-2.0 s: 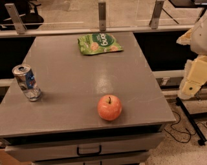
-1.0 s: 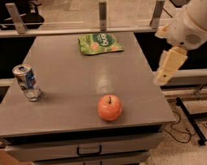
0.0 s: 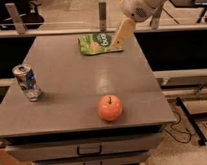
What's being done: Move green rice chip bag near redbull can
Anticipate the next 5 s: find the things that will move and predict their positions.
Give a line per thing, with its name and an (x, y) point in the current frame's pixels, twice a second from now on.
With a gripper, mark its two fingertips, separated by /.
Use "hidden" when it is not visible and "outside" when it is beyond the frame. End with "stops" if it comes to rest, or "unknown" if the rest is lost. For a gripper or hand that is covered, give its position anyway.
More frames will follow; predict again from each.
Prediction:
robot gripper with cream fingers: (113, 48)/(120, 3) (108, 49)/(118, 9) (99, 49)/(113, 15) (92, 50)/(107, 22) (92, 53)/(104, 29) (92, 51)/(100, 33) (92, 42)/(94, 36) (90, 33)/(89, 30) (89, 28)/(88, 25) (86, 29)/(85, 26) (85, 32)/(85, 27)

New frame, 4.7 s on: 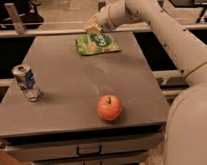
green rice chip bag: (97, 44) (97, 44) (97, 44) (97, 44) (97, 44) (97, 44) (95, 45) (92, 47) (89, 47) (86, 46) (80, 48)
robot gripper with cream fingers: (85, 30)/(84, 27) (85, 34)/(85, 28) (84, 37)/(86, 29) (86, 45)/(90, 29) (87, 52)/(95, 29) (88, 57)/(97, 31) (87, 52)/(93, 35) (85, 46)/(88, 39) (83, 43)/(84, 40) (81, 41)/(82, 39) (77, 42)/(78, 39)

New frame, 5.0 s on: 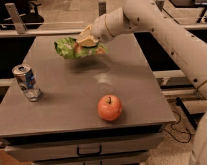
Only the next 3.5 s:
green rice chip bag: (80, 48) (70, 56) (65, 63) (64, 67) (63, 70) (65, 73) stops
robot gripper with cream fingers: (77, 42)/(78, 39) (67, 50)/(68, 47) (62, 56)/(63, 52) (60, 60)/(61, 56) (60, 63)/(60, 58) (66, 74)/(60, 44) (82, 69)/(80, 29) (105, 55)/(115, 12)

